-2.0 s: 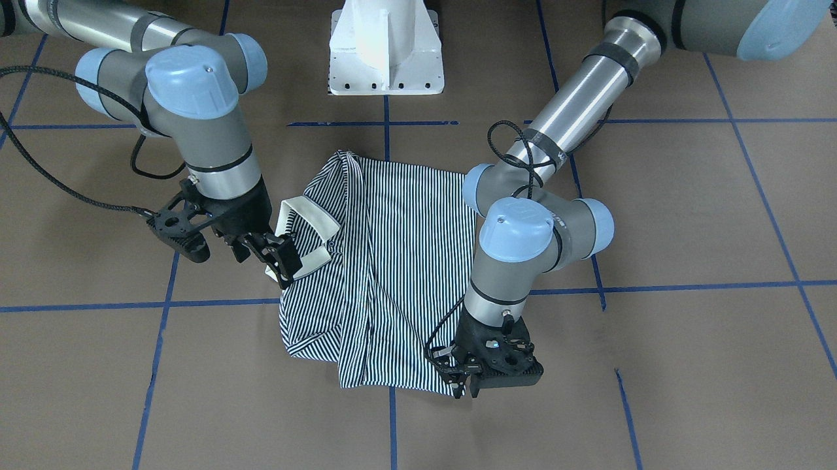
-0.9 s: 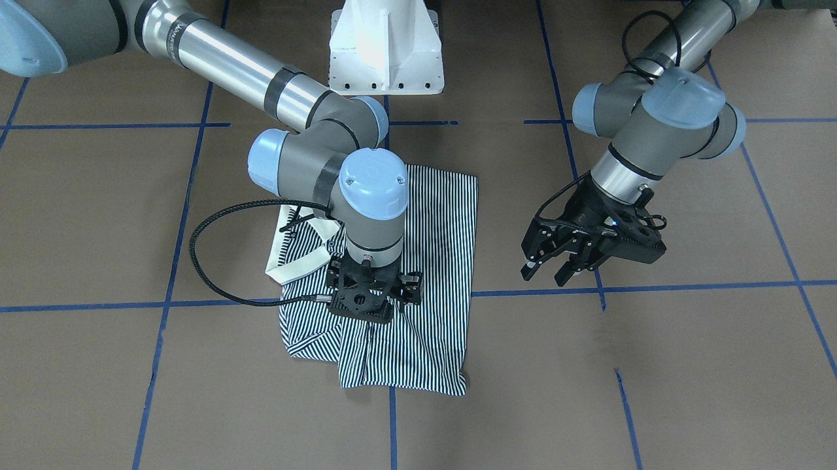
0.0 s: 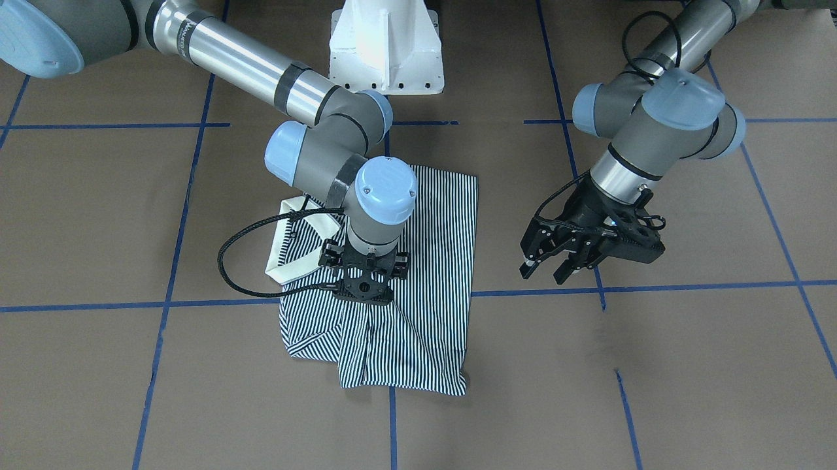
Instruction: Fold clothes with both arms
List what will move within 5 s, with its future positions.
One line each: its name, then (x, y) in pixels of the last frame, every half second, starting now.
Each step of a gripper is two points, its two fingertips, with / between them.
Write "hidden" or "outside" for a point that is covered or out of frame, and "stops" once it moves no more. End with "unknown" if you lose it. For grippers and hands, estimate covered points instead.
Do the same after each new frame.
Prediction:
robot's left gripper: (555, 281)/(524, 276) (557, 281)/(526, 276) (557, 281)/(526, 275) (557, 280)/(525, 275) (557, 279)/(525, 274) (551, 269)/(519, 263) (552, 263)/(520, 256) (554, 256)/(523, 248) (554, 251)/(523, 243) stops
robot's right gripper: (385, 280)/(338, 273) (373, 280)/(327, 273) (310, 288)/(262, 283) (264, 288)/(211, 285) (288, 305)/(232, 303) (320, 328)/(266, 324) (333, 342)/(280, 339) (340, 350)/(288, 349) (324, 354)/(272, 356) (288, 371)/(233, 376) (317, 323)/(263, 321)

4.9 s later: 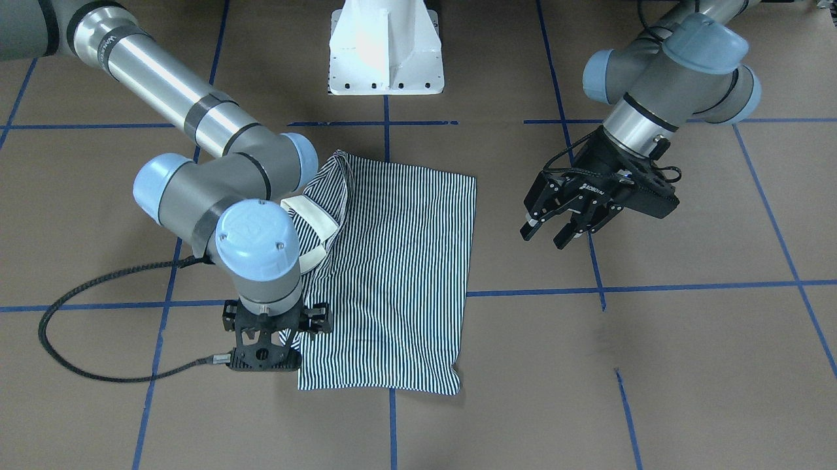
robot's left gripper: (556, 247)/(524, 238) (553, 243)/(522, 234) (559, 244)/(528, 238) (558, 241)/(527, 234) (555, 238)/(524, 230) (555, 237)/(524, 229) (555, 237)/(524, 229) (554, 236)/(523, 228) stops
robot's right gripper: (311, 339)/(255, 339) (343, 246)/(294, 239) (368, 189)/(325, 180) (351, 179)/(309, 168) (313, 152)/(273, 139) (328, 151)/(296, 136) (342, 164)/(320, 145) (347, 169)/(327, 149) (343, 171)/(329, 156) (339, 167)/(338, 166) (340, 163)/(339, 162)

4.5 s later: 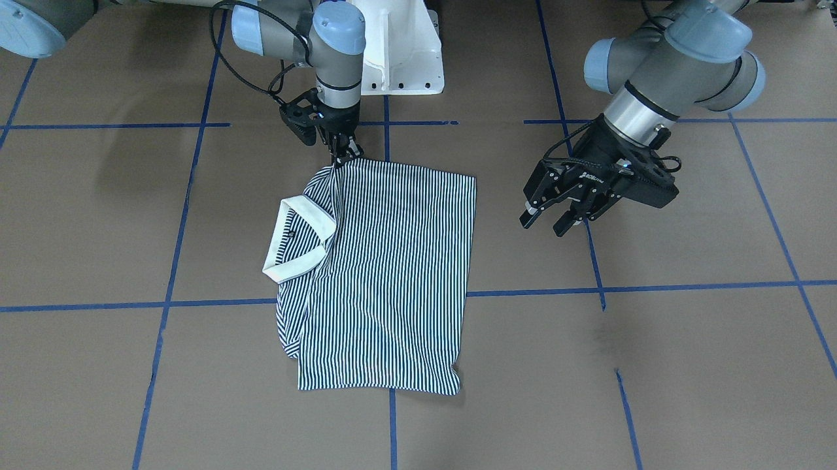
striped shirt with white collar: (379, 275) (378, 270) (377, 265) (375, 260) (375, 260) (375, 260) (375, 259) (378, 249) (387, 221) (391, 220) (394, 234)
robot's left gripper: (555, 234)/(524, 226) (552, 230)/(522, 222) (518, 211)/(490, 208) (477, 178)/(450, 179) (475, 175)/(451, 178) (473, 175)/(452, 178) (472, 175)/(453, 178) (459, 168)/(458, 168) (456, 114)/(456, 114) (444, 87)/(443, 87) (460, 124)/(459, 124)
robot's right gripper: (339, 167)/(338, 166) (340, 164)/(339, 163) (334, 148)/(333, 147) (334, 141)/(333, 140) (334, 141)/(333, 140) (334, 140)/(333, 140) (334, 140)/(333, 139) (333, 140)/(332, 140) (323, 122)/(322, 121) (321, 109)/(320, 108) (317, 158)/(316, 157)

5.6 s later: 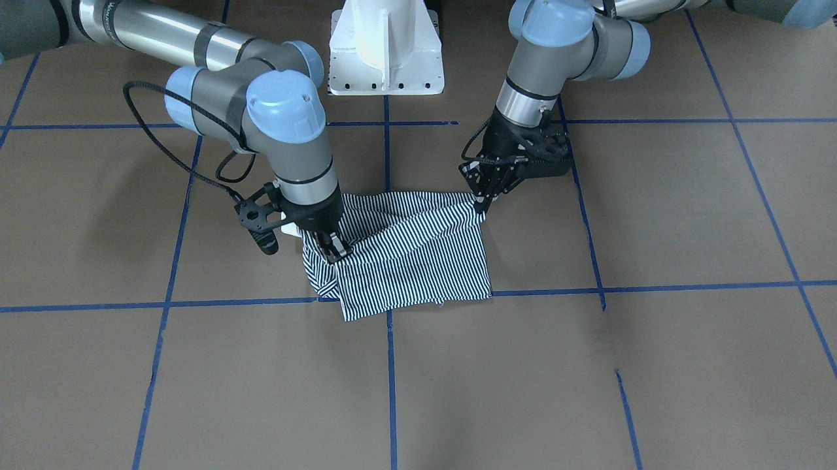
striped shirt with white collar: (398, 251) (396, 258) (394, 266) stops
robot's left gripper: (479, 212)/(478, 212) (499, 286)/(493, 287) (525, 313)/(497, 317) (461, 282)/(460, 282) (438, 270)/(438, 270) (463, 308)/(463, 308) (519, 360)/(519, 360) (581, 364)/(581, 364) (714, 331)/(714, 331) outside outside
robot's right gripper: (335, 261)/(334, 260) (339, 314)/(338, 312) (325, 351)/(302, 325) (300, 336)/(266, 304) (291, 324)/(257, 294) (287, 317)/(253, 288) (278, 310)/(245, 282) (225, 317)/(191, 289) (75, 318)/(30, 302) outside outside

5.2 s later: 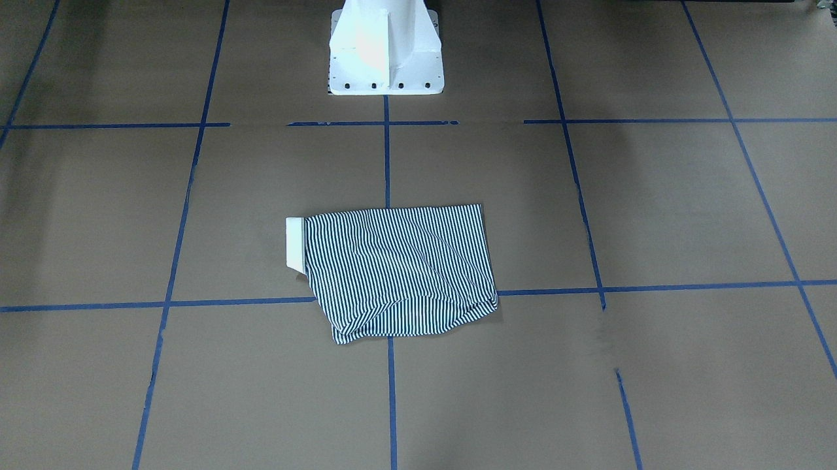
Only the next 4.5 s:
robot's left gripper: outside outside/(836, 193) outside/(832, 189) outside stops

